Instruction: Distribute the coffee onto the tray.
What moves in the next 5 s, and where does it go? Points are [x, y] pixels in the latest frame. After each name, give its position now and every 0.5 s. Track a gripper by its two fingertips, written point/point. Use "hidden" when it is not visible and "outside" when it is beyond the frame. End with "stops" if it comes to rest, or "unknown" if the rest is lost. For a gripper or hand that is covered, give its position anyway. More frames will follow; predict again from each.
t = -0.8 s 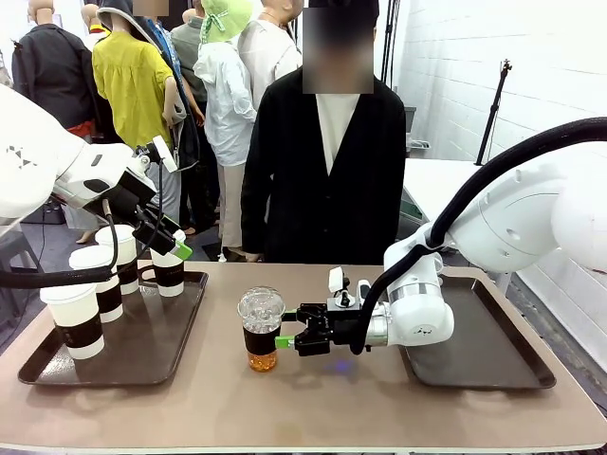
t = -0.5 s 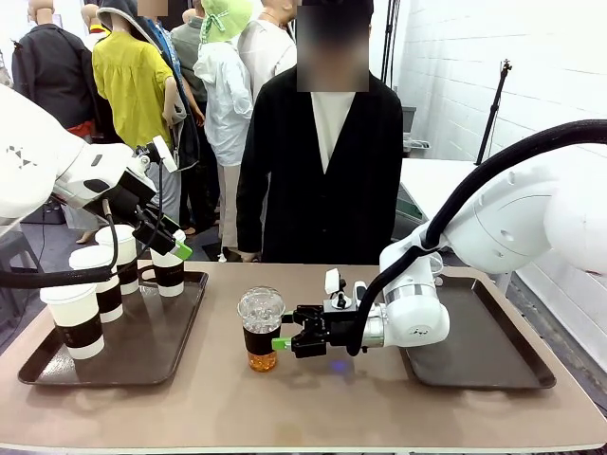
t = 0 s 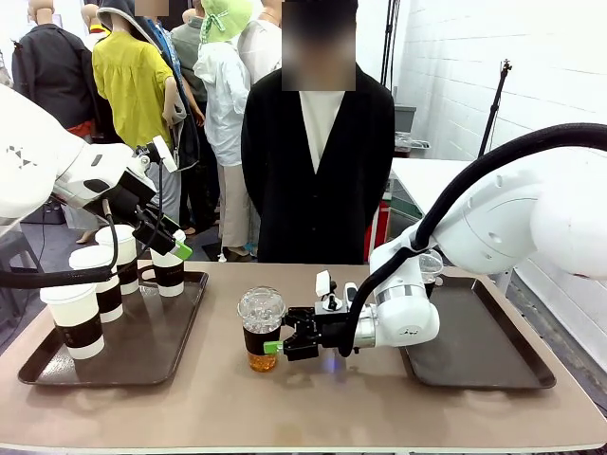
clear cup of iced coffee with black sleeve: [262, 329] [261, 328] [260, 329] [259, 330] [269, 326] [300, 315] [331, 304] [365, 298] [402, 301] [424, 307] [432, 311]
robot's right gripper: [267, 324]/[264, 347] [258, 325]/[256, 349] [255, 326]/[252, 350] [248, 329]/[248, 354] [245, 333]/[244, 350] [259, 322]/[259, 337] [306, 302]/[307, 316] [353, 302]/[355, 317] [388, 301]/[389, 315] [408, 306]/[409, 322] [420, 311]/[419, 326]

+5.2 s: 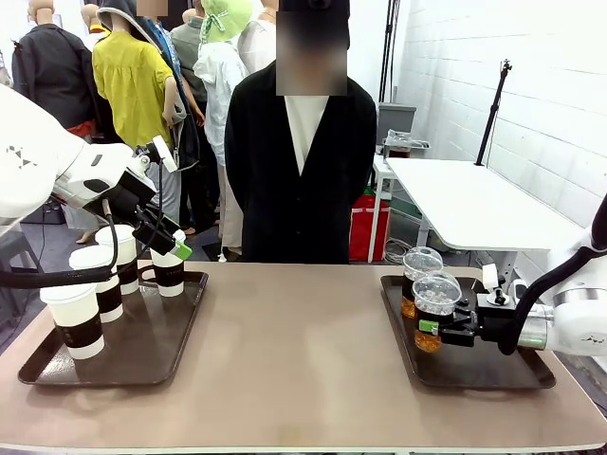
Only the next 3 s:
robot's right gripper: [420, 310]/[418, 325] [419, 315]/[418, 329] [418, 315]/[416, 328] [423, 314]/[421, 332] [434, 320]/[431, 337] [449, 327]/[446, 344] [451, 329]/[448, 346]

